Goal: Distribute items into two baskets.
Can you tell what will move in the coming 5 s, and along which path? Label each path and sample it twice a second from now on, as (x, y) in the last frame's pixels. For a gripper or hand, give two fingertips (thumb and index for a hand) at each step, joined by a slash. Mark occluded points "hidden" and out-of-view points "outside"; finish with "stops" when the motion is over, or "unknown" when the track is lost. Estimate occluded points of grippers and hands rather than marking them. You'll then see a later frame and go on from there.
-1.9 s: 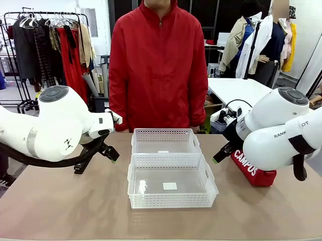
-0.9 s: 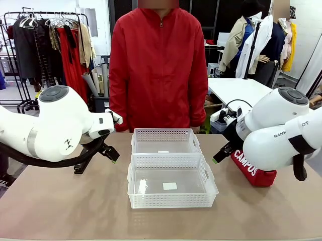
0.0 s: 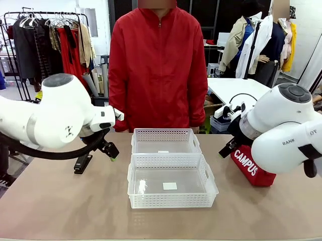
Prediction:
robot's left gripper: (114, 160)/(97, 150) (120, 151)/(102, 144) (120, 151)/(103, 144) (120, 151)/(103, 144) (122, 151)/(104, 146) (132, 118)/(117, 126) (131, 114)/(117, 124) (133, 101)/(120, 117) (124, 58)/(120, 85) (111, 52)/(111, 81) (108, 50)/(108, 79)
robot's right gripper: (236, 145)/(221, 156) (243, 137)/(225, 151) (244, 137)/(227, 152) (243, 138)/(225, 152) (223, 140)/(205, 145) (225, 123)/(210, 117) (226, 123)/(213, 117) (217, 99)/(213, 77) (223, 80)/(227, 51) (232, 75)/(237, 46) (233, 76)/(238, 48)

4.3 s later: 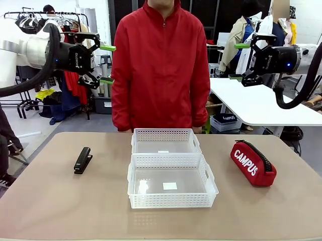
hand on the right: (193, 135)/(195, 142) (193, 135)/(196, 142) (194, 135)/(196, 142) (201, 123)/(205, 131) (211, 109)/(219, 118) (217, 113)/(235, 123) (218, 115)/(238, 126) (219, 115)/(239, 127) stops

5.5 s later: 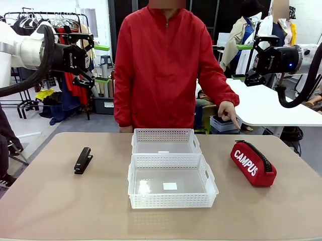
red CAMPUS pencil case: (254, 164) (254, 164) (254, 164) (254, 164) (254, 164) (254, 164) (254, 164) (254, 163) (254, 159) (251, 140) (247, 112)
robot's right gripper: (233, 76)/(238, 48) (235, 90)/(230, 66) (263, 116)/(247, 106) (274, 127)/(258, 123) (275, 130)/(258, 127) (268, 148)/(250, 149) (269, 156)/(251, 158) (264, 160)/(252, 161) (260, 159)/(257, 160) (259, 144)/(257, 144) (250, 111)/(248, 111)

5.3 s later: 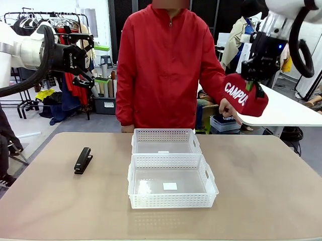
red CAMPUS pencil case: (245, 94) (249, 77) (249, 76) (249, 76) (249, 76) (249, 76) (249, 76) (244, 79) (233, 87) (213, 101) (195, 117)
hand on the left: (133, 133)/(130, 140) (133, 134)/(129, 141) (132, 134)/(129, 142) (132, 134)/(128, 142) (131, 134)/(128, 142) (129, 135)/(125, 142) (128, 135)/(124, 142) (132, 134)/(128, 142) (134, 133)/(130, 141) (141, 124)/(138, 128) (158, 76)/(153, 49)
hand on the right: (221, 113)/(242, 125) (220, 114)/(241, 126) (204, 125)/(210, 130) (199, 127)/(202, 131) (192, 118)/(198, 127) (187, 116)/(195, 128) (186, 115)/(193, 128) (185, 114)/(190, 127) (184, 115)/(189, 128) (184, 114)/(184, 127) outside
robot's right gripper: (250, 91)/(248, 91) (255, 72)/(252, 72) (255, 70)/(253, 70) (255, 70)/(252, 70) (255, 70)/(252, 70) (255, 70)/(252, 70) (255, 70)/(252, 70) (252, 73)/(250, 73) (242, 79)/(240, 80) (221, 94)/(221, 95) (204, 109)/(204, 110)

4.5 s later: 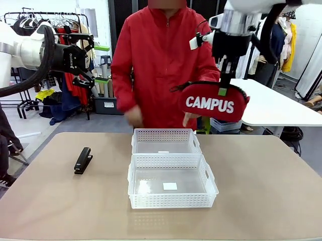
red CAMPUS pencil case: (213, 101) (195, 117) (194, 120) (194, 121) (194, 122) (194, 122) (194, 122) (194, 122) (190, 132) (185, 150) (182, 166)
hand on the left: (141, 124)/(138, 128) (158, 76)/(153, 49) (159, 72)/(154, 45) (160, 74)/(156, 49) (160, 72)/(155, 47) (157, 74)/(150, 55) (151, 98)/(147, 96) (146, 123)/(144, 137) (144, 132)/(143, 153) (145, 132)/(145, 152) (147, 131)/(146, 152)
robot's right gripper: (221, 94)/(221, 95) (204, 109)/(204, 110) (204, 113)/(204, 114) (203, 114)/(203, 115) (203, 114)/(203, 115) (203, 114)/(203, 115) (203, 114)/(203, 115) (203, 114)/(203, 115) (203, 114)/(203, 116) (194, 132)/(195, 133) (190, 158)/(190, 160)

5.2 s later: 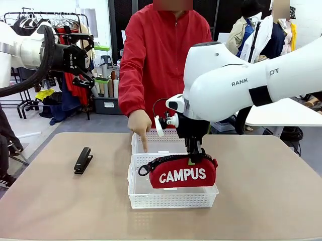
red CAMPUS pencil case: (183, 172) (180, 177) (178, 180) stops
hand on the left: (147, 131)/(146, 152) (149, 130)/(146, 151) (148, 130)/(145, 151) (149, 130)/(146, 151) (149, 131)/(146, 152) (150, 131)/(147, 151) (149, 130)/(146, 150) (142, 129)/(139, 141) (136, 127)/(132, 133) (132, 127)/(129, 130) (134, 130)/(131, 132)
robot's right gripper: (190, 163)/(191, 165) (187, 167)/(188, 169) (186, 172)/(187, 174) (184, 171)/(185, 176) (182, 165)/(185, 179) (182, 159)/(184, 176) (182, 159)/(185, 176) (182, 159)/(185, 176) (183, 158)/(184, 174) (197, 138)/(191, 148) (221, 122)/(208, 122)

